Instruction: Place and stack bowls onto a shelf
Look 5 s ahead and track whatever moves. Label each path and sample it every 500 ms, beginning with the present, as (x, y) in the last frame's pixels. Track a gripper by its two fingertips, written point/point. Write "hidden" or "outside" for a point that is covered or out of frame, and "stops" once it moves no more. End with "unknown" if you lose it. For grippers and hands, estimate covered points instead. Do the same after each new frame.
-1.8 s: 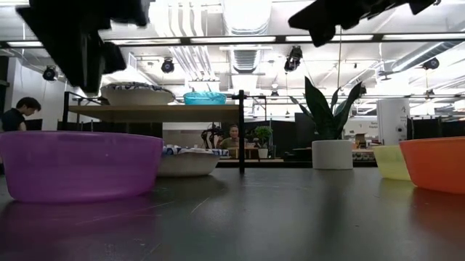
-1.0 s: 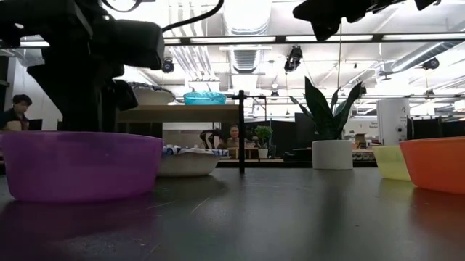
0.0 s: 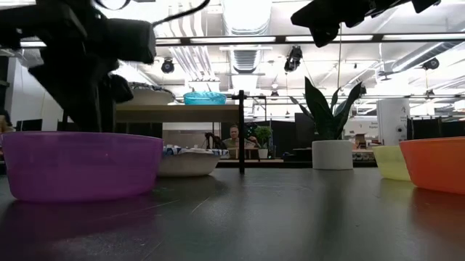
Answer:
purple plastic bowl: (81, 166) (79, 166) (60, 155) (105, 87) (177, 21) (188, 46) (198, 70) (204, 86) (204, 89) stops
left gripper: (99, 148)/(110, 147) (91, 167)/(110, 165) (94, 157)/(106, 156) (124, 89)/(132, 89) (166, 18)/(170, 19) (178, 42)/(182, 42) (189, 66)/(193, 65) (197, 81)/(200, 79) (197, 81)/(201, 79) (198, 81)/(202, 79) (201, 58)/(205, 56)
right gripper: (290, 18)/(293, 24) (291, 20)/(294, 26) (291, 21)/(294, 26) (290, 22)/(293, 27) (290, 23)/(293, 29) (291, 26)/(293, 31) (291, 28)/(294, 33) (291, 29)/(294, 35) (289, 29)/(292, 34) (287, 28)/(290, 34) (281, 20)/(284, 24)

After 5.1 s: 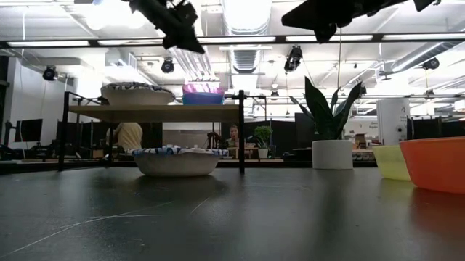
left gripper: (201, 54)/(205, 52) (199, 65)/(203, 63) (189, 54)/(193, 52) (179, 43)/(182, 40) (168, 32)/(171, 29) (154, 30)/(156, 27) (150, 28)/(153, 25) (149, 30)/(152, 27) (149, 25)/(152, 22) (160, 10)/(164, 7) (159, 48)/(163, 46)
right gripper: (280, 19)/(283, 22) (278, 21)/(280, 27) (261, 28)/(263, 33) (242, 36)/(245, 40) (224, 45)/(227, 48) (203, 63)/(206, 65) (194, 85)/(198, 86) (197, 72)/(200, 74) (213, 32)/(216, 36) (257, 34)/(260, 39) (268, 37)/(271, 41)

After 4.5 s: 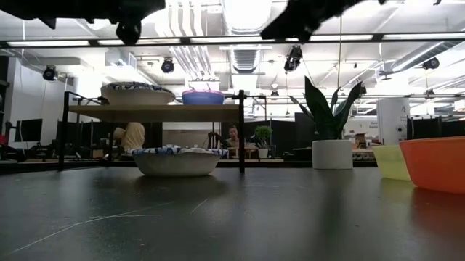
blue-patterned paper bowl: (177, 161) (177, 161) (177, 161) (177, 161) (177, 161) (176, 161) (180, 159) (189, 154) (183, 50) (161, 25) (142, 71)
left gripper: (161, 9)/(165, 6) (159, 51)/(163, 49) (156, 94)/(162, 92) (154, 136)/(160, 136) (156, 146)/(164, 144) (158, 155)/(168, 152) (163, 153)/(169, 150) (167, 144)/(172, 142) (152, 35)/(157, 34) (147, 15)/(152, 14) (140, 63)/(144, 62)
right gripper: (260, 35)/(263, 39) (269, 37)/(272, 42) (278, 40)/(280, 44) (286, 42)/(289, 46) stops

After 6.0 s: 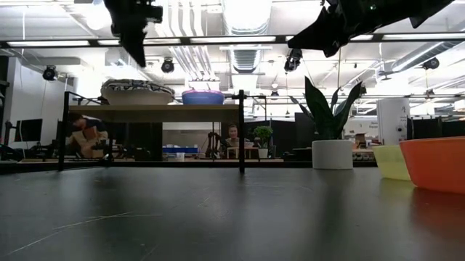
yellow plastic bowl: (411, 162) (411, 162) (411, 162) (411, 162) (411, 162) (411, 162) (383, 150) (333, 126) (258, 71) (208, 34) (211, 61)
left gripper: (142, 67)/(145, 66) (162, 34)/(166, 32) (167, 38)/(172, 35) (165, 46)/(169, 43) (162, 54)/(166, 51) (160, 57)/(164, 54) (160, 56)/(164, 53) (161, 56)/(165, 53) (160, 49)/(163, 46) (146, 29)/(149, 26) (141, 23)/(144, 21)
right gripper: (286, 43)/(289, 47) (286, 44)/(289, 49) (281, 42)/(284, 46) (317, 79)/(324, 82) (363, 127)/(375, 128) (365, 149)/(384, 147) (350, 136)/(361, 134) (316, 101)/(322, 98) (257, 46)/(261, 47) (210, 20)/(213, 23) (208, 51)/(211, 53)

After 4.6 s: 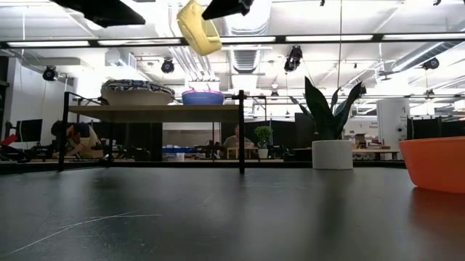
yellow plastic bowl: (199, 28) (214, 70) (209, 82) (208, 85) (208, 89) (208, 94) stops
left gripper: (142, 25)/(146, 22) (140, 22)/(144, 20) (140, 24)/(143, 21) (140, 24)/(144, 21) (140, 24)/(144, 22) (141, 25)/(144, 23) (144, 28)/(147, 26) (148, 33)/(153, 31) (153, 38)/(158, 36) (147, 37)/(153, 36) outside
right gripper: (202, 17)/(205, 20) (209, 59)/(212, 62) (206, 70)/(209, 72) (201, 64)/(205, 67) (194, 67)/(198, 69) (190, 71)/(193, 73) (198, 53)/(201, 56) (215, 49)/(218, 52) (232, 44)/(235, 48) (271, 8)/(273, 13) outside

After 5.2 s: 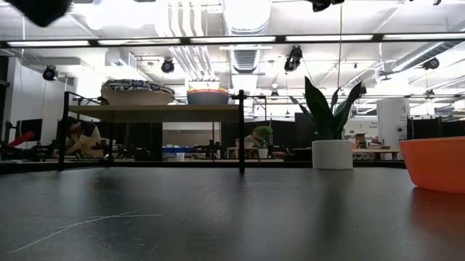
blue-patterned paper bowl: hidden hidden hidden hidden (1, 148) (43, 94) (150, 9) (153, 49) (140, 74) (139, 86) (139, 87)
left gripper: outside outside outside outside outside outside outside (162, 38)/(166, 36) (151, 67)/(154, 65) (151, 69)/(155, 69) (162, 50)/(167, 49)

